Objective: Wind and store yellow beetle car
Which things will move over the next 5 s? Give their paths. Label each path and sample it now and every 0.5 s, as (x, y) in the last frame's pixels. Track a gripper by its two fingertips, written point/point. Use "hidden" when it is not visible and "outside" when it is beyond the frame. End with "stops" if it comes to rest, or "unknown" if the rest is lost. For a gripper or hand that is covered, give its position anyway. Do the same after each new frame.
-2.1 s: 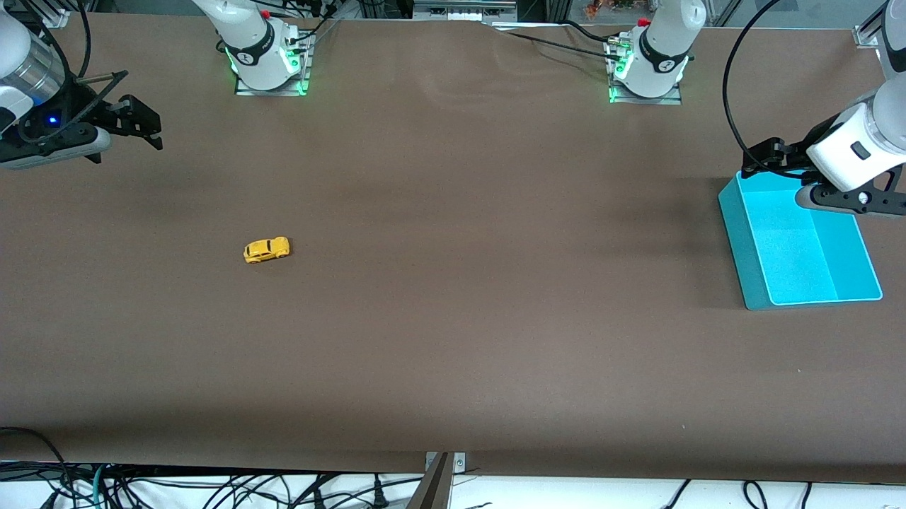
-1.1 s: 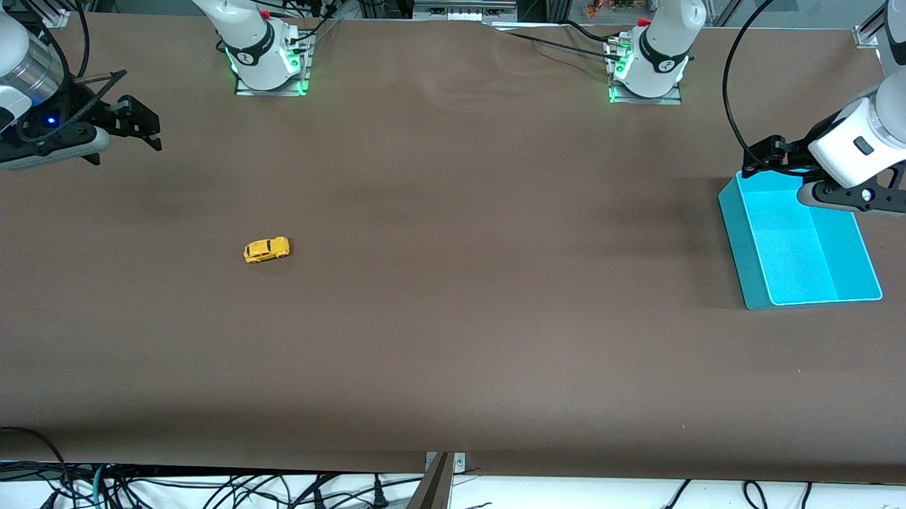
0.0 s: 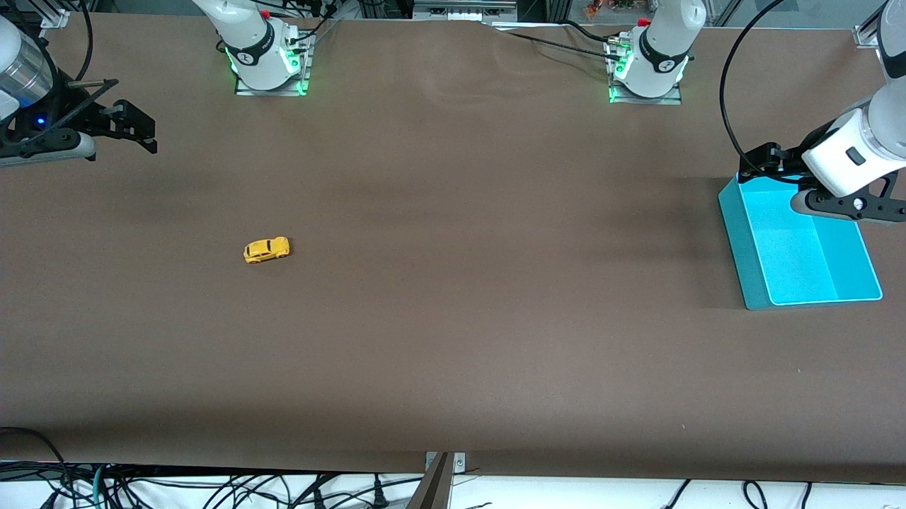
yellow beetle toy car: (268, 249) (268, 249) (268, 249) (268, 249) (268, 249) (267, 249) (267, 249) (266, 249) (265, 249) (254, 249) (249, 247)
robot's right gripper: (97, 156)/(153, 149) (110, 160)/(164, 152) (173, 210)/(216, 192) (226, 245)/(247, 210) (259, 267)/(262, 232) (263, 265)/(264, 235) (264, 258)/(265, 242) (261, 259)/(264, 242) (260, 258)/(263, 241) (254, 258)/(257, 241) (211, 259)/(214, 243)

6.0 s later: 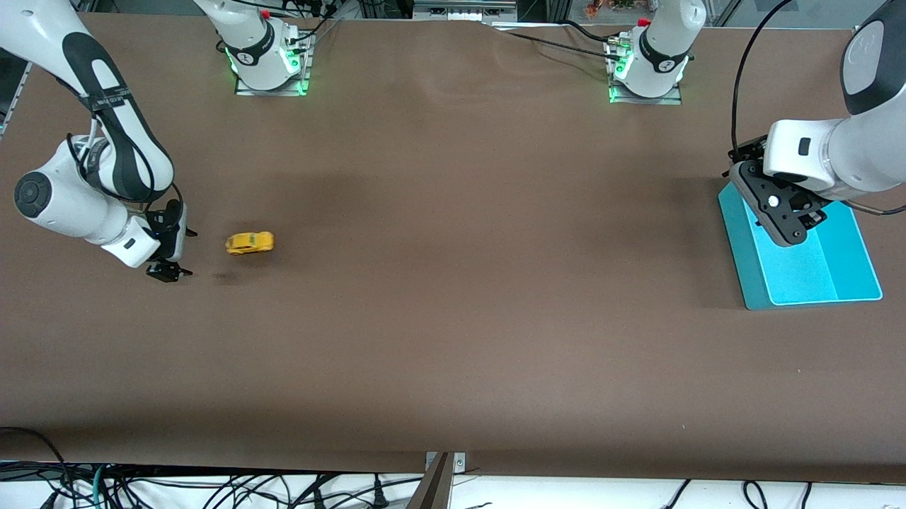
yellow beetle toy car: (249, 243) (369, 233) (488, 222) (557, 216) (581, 213) stops
robot's left gripper: (730, 174)/(761, 219) (723, 184)/(751, 227) (706, 182)/(729, 222) (688, 184)/(702, 223) (645, 176)/(655, 214) (605, 177)/(610, 212) (575, 181)/(582, 215) (572, 183)/(578, 216) (574, 185)/(581, 217) (580, 187)/(588, 220) (590, 194)/(595, 218)
robot's right gripper: (188, 273)/(192, 237) (154, 277)/(164, 236) (112, 226)/(145, 183) (113, 180)/(167, 155) (110, 159)/(164, 146) stops

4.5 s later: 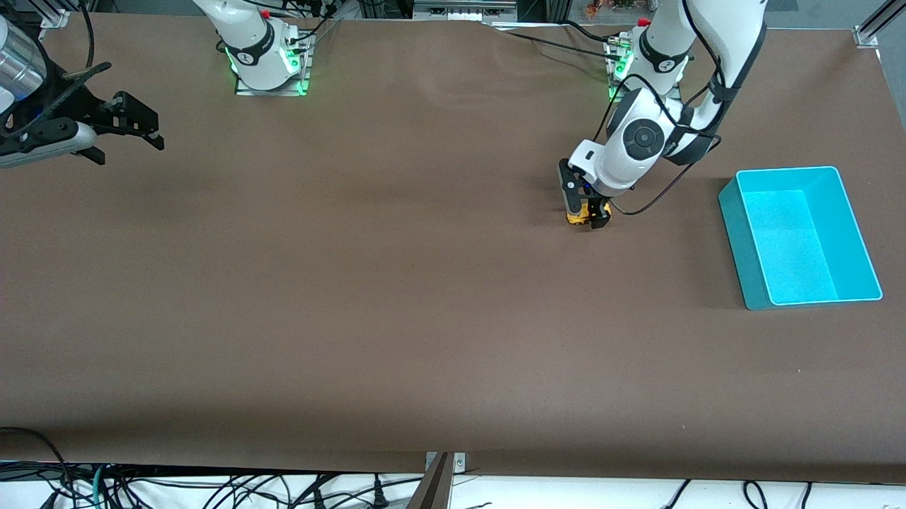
yellow beetle toy car: (589, 213) (587, 212) (593, 212) (641, 214) (725, 211) (786, 214) (794, 230) (788, 235) stops
robot's left gripper: (580, 187)/(588, 220) (590, 194)/(595, 218) (595, 203)/(599, 218) (633, 197)/(639, 214) (744, 200)/(749, 219) (797, 204)/(801, 223) (801, 222)/(804, 240) (792, 228)/(795, 245) (789, 232)/(793, 249) (801, 223)/(809, 258) (814, 223)/(822, 263)

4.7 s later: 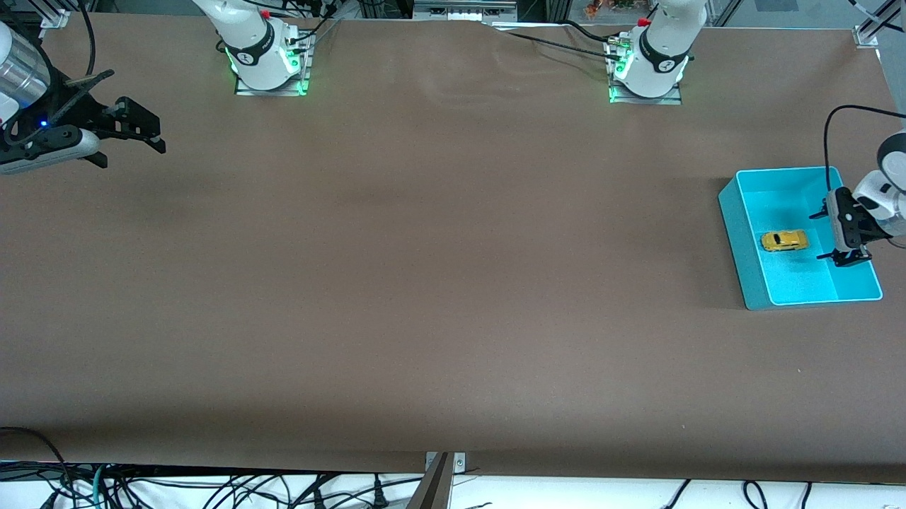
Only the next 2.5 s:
robot's left gripper: (813, 220)/(820, 256) (803, 230)/(815, 271) (729, 239)/(757, 280) (706, 225)/(751, 249) (760, 211)/(820, 232) (765, 185)/(825, 189)

